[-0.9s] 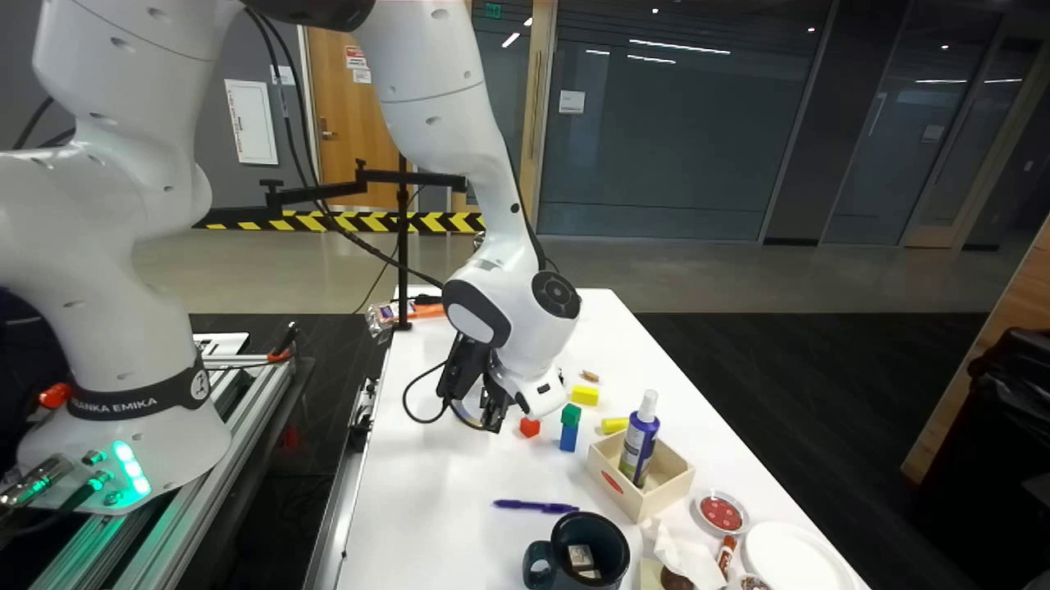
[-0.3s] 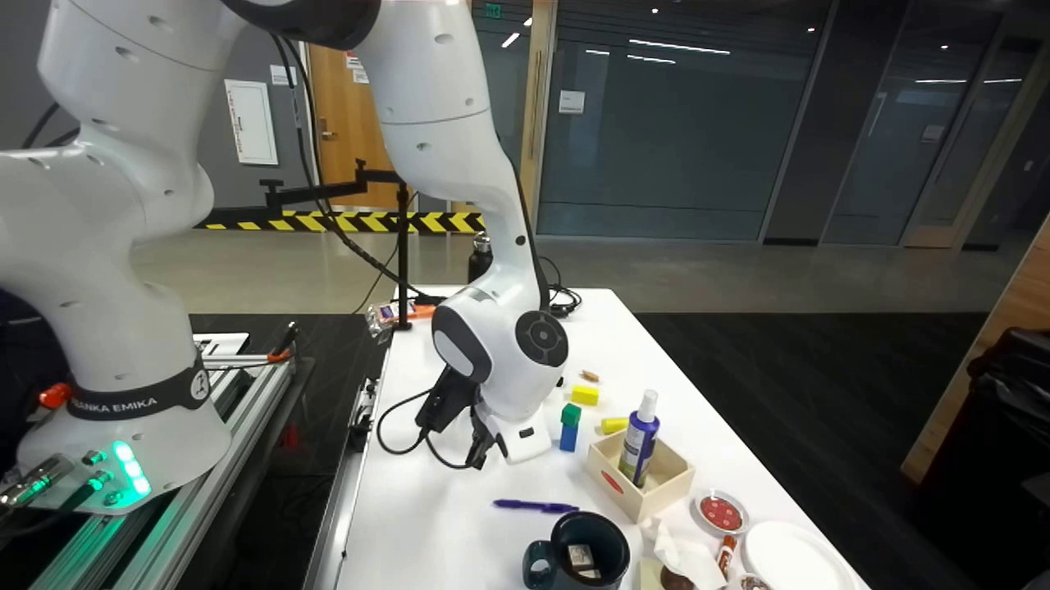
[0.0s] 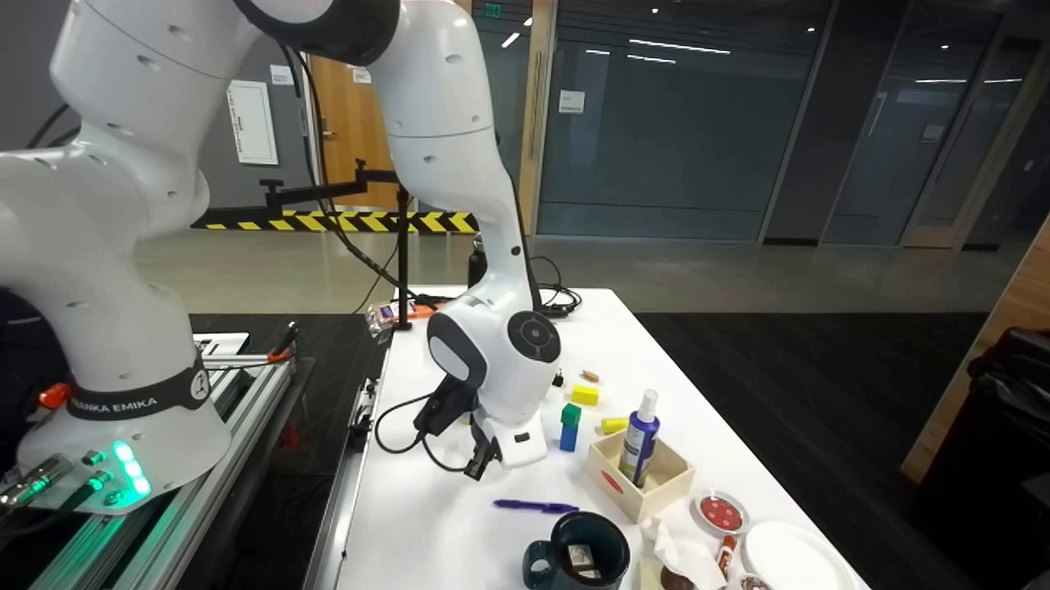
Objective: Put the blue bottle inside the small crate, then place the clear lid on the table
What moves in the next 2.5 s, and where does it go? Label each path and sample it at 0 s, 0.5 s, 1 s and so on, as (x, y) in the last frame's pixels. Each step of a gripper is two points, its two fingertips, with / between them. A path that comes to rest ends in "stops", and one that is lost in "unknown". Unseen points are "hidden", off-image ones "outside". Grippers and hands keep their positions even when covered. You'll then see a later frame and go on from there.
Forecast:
gripper: (478, 468)/(479, 466) (491, 477)/(492, 474) (479, 475)/(492, 456) (474, 440)/(490, 417) (498, 433)/(514, 412) (505, 414)/(516, 392)

